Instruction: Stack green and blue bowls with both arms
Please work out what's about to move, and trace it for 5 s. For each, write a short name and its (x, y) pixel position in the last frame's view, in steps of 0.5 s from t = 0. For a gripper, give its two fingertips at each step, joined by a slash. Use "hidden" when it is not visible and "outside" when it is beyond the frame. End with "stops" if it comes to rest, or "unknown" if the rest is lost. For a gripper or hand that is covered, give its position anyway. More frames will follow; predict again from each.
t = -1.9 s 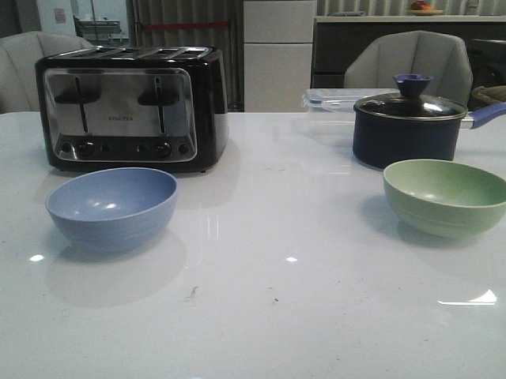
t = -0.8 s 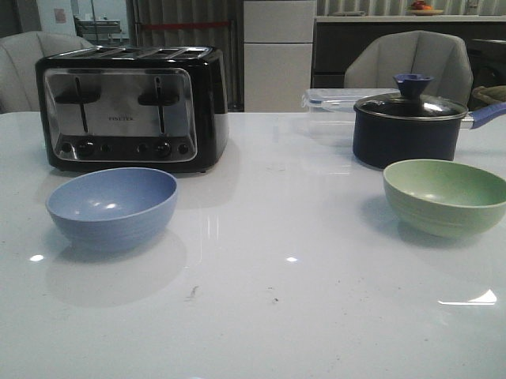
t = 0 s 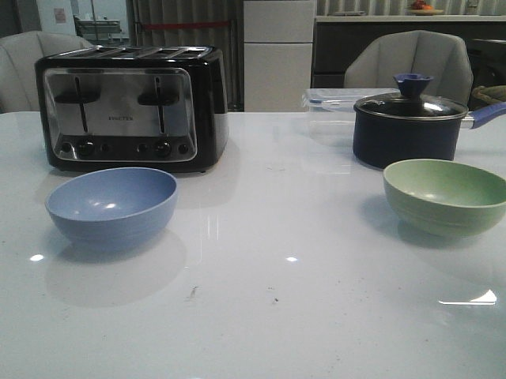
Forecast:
green bowl: (447, 198) (447, 198) (447, 198) (409, 197) (345, 196) (289, 199) (274, 229) (270, 239) stops
blue bowl: (111, 209) (111, 209) (111, 209) (111, 209) (111, 209) (111, 209) (111, 209) (111, 209) (111, 209) (111, 209) (115, 199)
robot's left gripper: outside outside outside outside outside outside outside outside outside (27, 195)/(79, 197) (58, 212)/(72, 212)
robot's right gripper: outside outside (504, 176)/outside (494, 195)/outside (465, 154)/(483, 154) (321, 189)/(337, 185) (297, 210)/(331, 202) (338, 80)/(381, 73) (486, 38)/outside stops

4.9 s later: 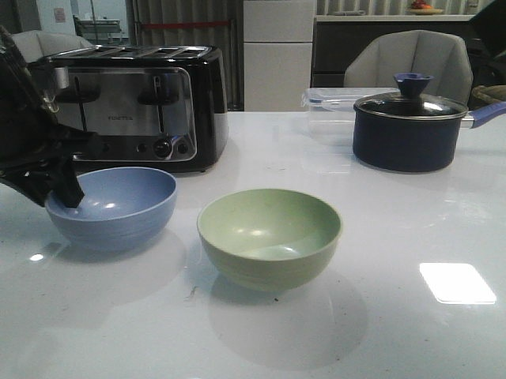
blue bowl: (111, 209) (131, 155) (257, 123) (270, 221) stops
robot's left gripper: (55, 212)/(75, 212) (79, 156)/(90, 155) (200, 116)/(211, 115) (216, 206)/(230, 207) (197, 149)/(231, 152) (63, 17)/(99, 26) outside outside outside outside outside
robot's right gripper: (486, 40)/outside (486, 40)/outside (486, 40)/outside (486, 40)/outside (486, 40)/outside (486, 40)/outside (498, 63)/outside outside stops

